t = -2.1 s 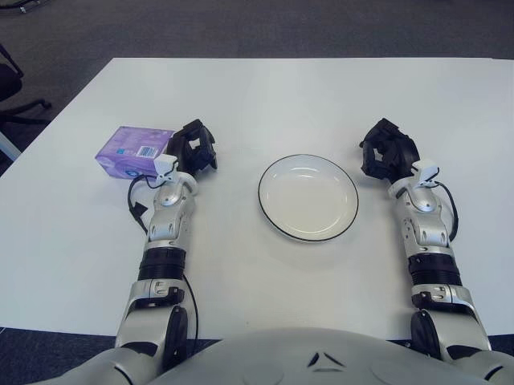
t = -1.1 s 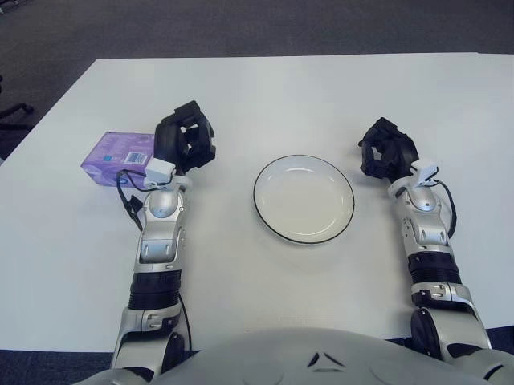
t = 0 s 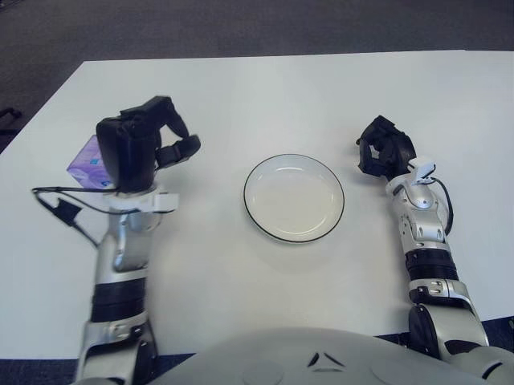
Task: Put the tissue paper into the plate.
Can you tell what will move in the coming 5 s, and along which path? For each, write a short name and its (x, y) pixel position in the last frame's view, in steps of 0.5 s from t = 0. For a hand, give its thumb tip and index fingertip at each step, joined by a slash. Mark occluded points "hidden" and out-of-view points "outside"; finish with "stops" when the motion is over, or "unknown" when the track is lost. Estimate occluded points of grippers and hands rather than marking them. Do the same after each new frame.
purple tissue pack: (111, 163) (126, 160) (131, 158) (131, 158) (131, 158) (131, 158) (131, 157) (131, 155) (133, 154) (140, 156) (142, 155)
left robot hand: (197, 138)/(189, 137) (152, 153)/(136, 143) (132, 180)/(137, 130) (132, 192)/(145, 117) (131, 194)/(145, 119) (133, 188)/(143, 115) (136, 174)/(145, 106) (143, 171)/(151, 105) (151, 174)/(162, 111) (156, 182)/(177, 124) (156, 183)/(180, 126)
right robot hand: (363, 140)/(357, 143) (371, 144)/(365, 145) (373, 147)/(369, 148) stops

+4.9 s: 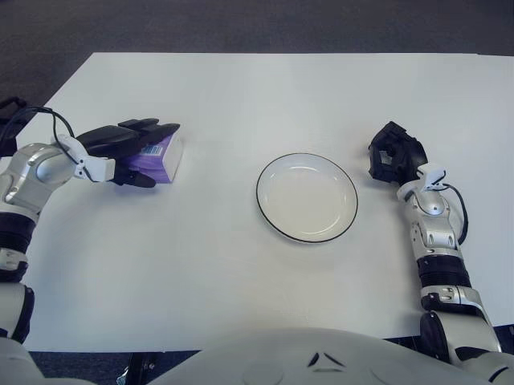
purple tissue pack: (142, 156) (141, 155) (140, 153) (145, 143) (173, 115) (233, 97) (267, 99) (302, 115) (315, 140) (316, 153) (312, 170)
left robot hand: (156, 184)/(180, 126) (158, 182)/(180, 129) (158, 176)/(176, 130) (166, 167)/(177, 121) (197, 144)/(207, 90) (245, 131)/(264, 74) (270, 136)/(300, 78) (293, 152)/(340, 100) (305, 172)/(356, 128) (306, 184)/(359, 148) (301, 199)/(352, 166)

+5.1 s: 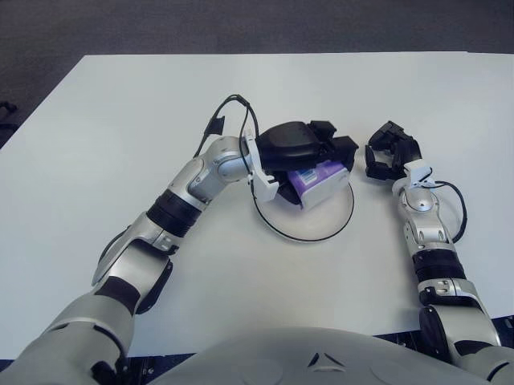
purple tissue pack: (311, 173) (309, 185) (308, 191) stops
left robot hand: (300, 202)/(350, 170) (304, 209)/(354, 177) (313, 208)/(368, 172) (314, 201)/(377, 162) (315, 196)/(380, 142) (306, 187)/(367, 122) (291, 169)/(338, 102) (268, 143)/(295, 91) (237, 123)/(250, 91) (210, 115)/(215, 96) (190, 118)/(194, 106)
right robot hand: (368, 145)/(369, 144) (364, 145)/(367, 144) (357, 143)/(359, 136) (353, 144)/(357, 135) (358, 141)/(362, 133) (358, 142)/(362, 136) (364, 143)/(367, 141) (368, 145)/(368, 145) (369, 146)/(369, 146) (371, 146)/(370, 145) (374, 144)/(371, 144)

